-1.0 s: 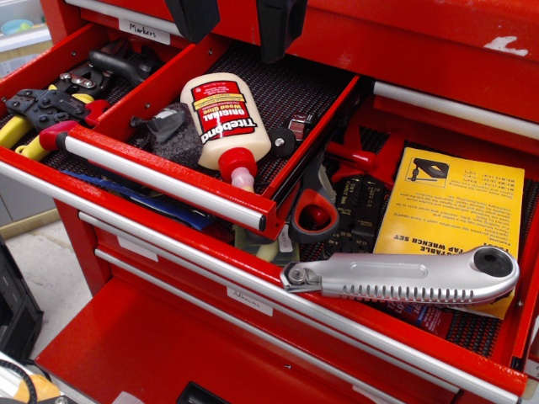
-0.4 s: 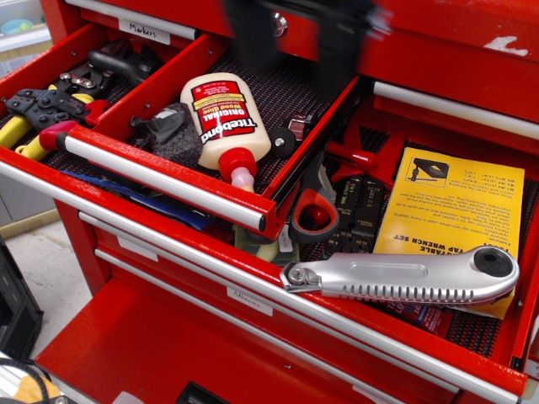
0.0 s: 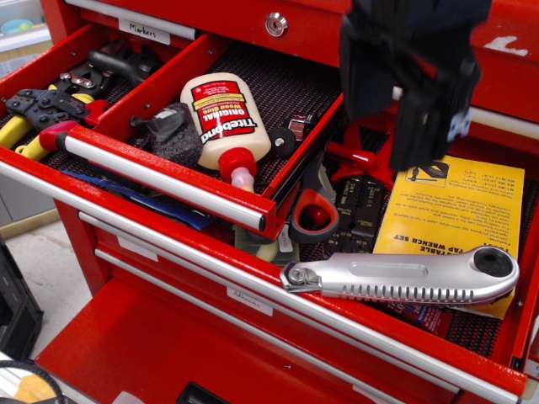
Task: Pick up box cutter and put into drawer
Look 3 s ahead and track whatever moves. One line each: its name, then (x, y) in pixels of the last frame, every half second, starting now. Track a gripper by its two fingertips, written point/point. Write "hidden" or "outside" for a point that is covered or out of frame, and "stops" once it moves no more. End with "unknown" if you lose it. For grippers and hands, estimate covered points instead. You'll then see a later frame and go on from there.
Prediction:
silver box cutter: (408, 275) (408, 275) (408, 275) (400, 276) (389, 274) (331, 148) (274, 23)
black gripper: (367, 120)/(408, 168) (381, 208)/(413, 267) (390, 252)/(424, 311) (393, 266)/(419, 317) (389, 265)/(409, 318) (336, 147)/(348, 191) (282, 29)/(286, 65)

